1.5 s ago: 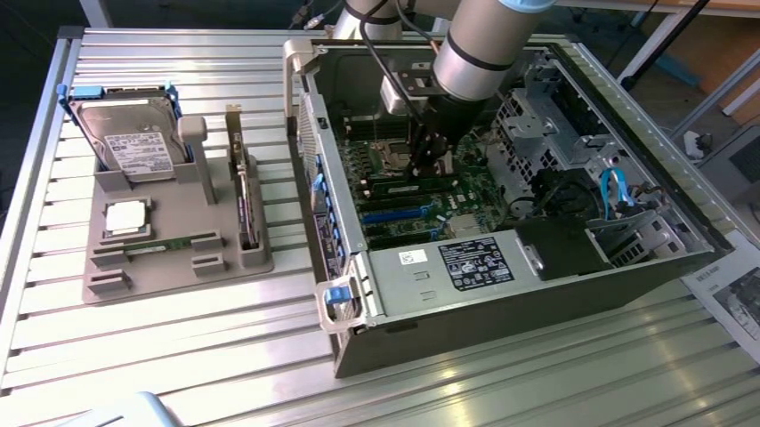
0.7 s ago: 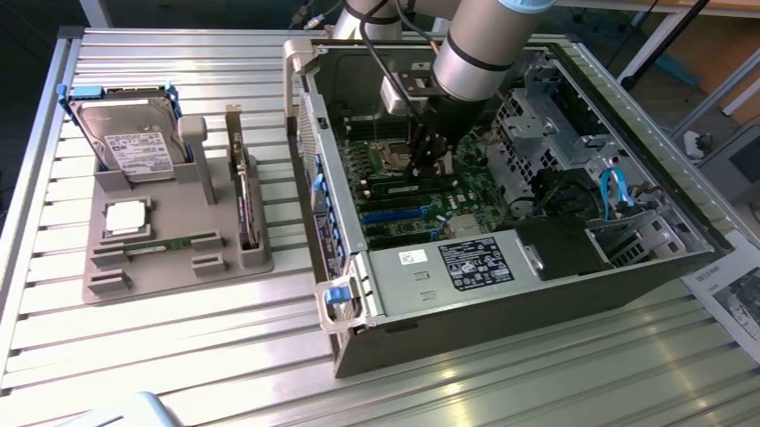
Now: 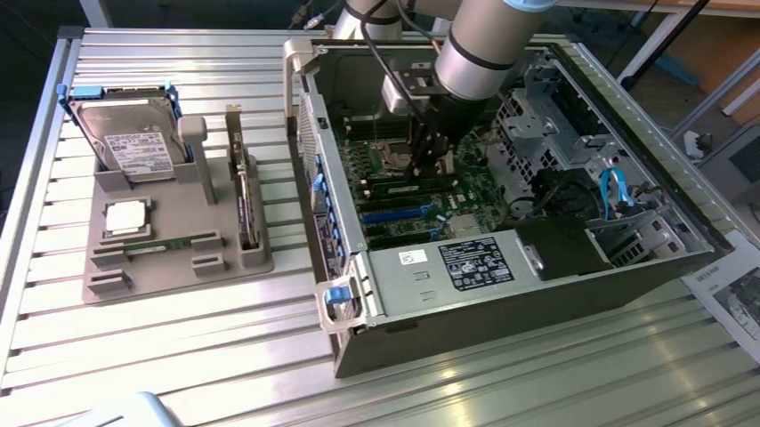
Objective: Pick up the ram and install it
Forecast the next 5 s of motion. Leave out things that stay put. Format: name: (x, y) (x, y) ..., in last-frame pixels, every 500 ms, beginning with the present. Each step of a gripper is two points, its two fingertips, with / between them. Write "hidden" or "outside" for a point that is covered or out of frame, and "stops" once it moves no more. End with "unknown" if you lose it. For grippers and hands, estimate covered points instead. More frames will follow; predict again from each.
gripper: (403, 234)/(403, 234) (404, 233)/(404, 233) (402, 233)/(402, 233) (393, 232)/(393, 232) (382, 232)/(382, 232) (375, 232)/(375, 232) (367, 232)/(367, 232) stops

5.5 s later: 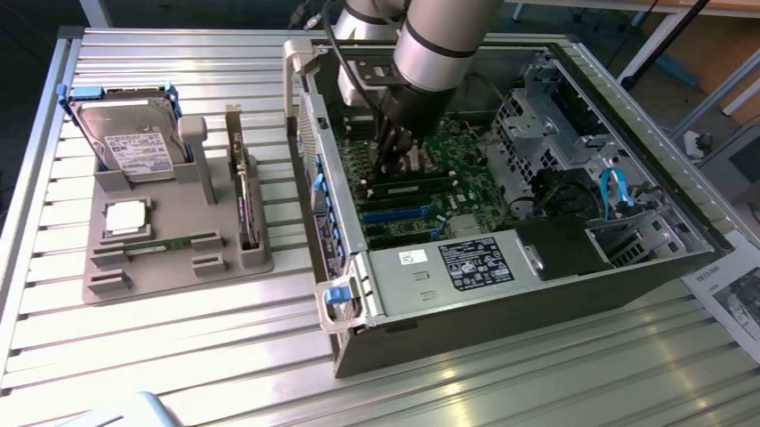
gripper: (367, 227)/(367, 227) (368, 221)/(368, 221) (369, 218)/(369, 218) (372, 218)/(372, 218) (389, 219)/(390, 219) (413, 220)/(413, 221) (421, 221)/(421, 221) (422, 221)/(422, 221) (424, 221)/(424, 221) (424, 219)/(424, 219) (426, 209)/(426, 209)

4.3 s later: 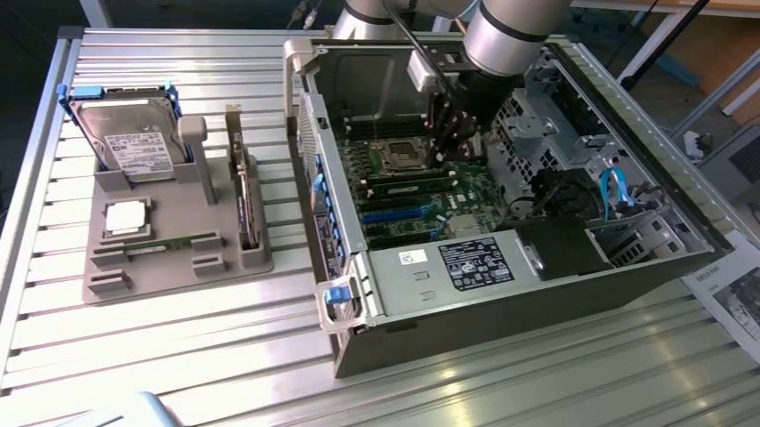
gripper: (424, 221)/(424, 221) (425, 214)/(425, 214) (428, 201)/(428, 201) (430, 192)/(430, 192) (432, 183)/(432, 183) (435, 174)/(435, 174) (436, 167)/(436, 167) stops

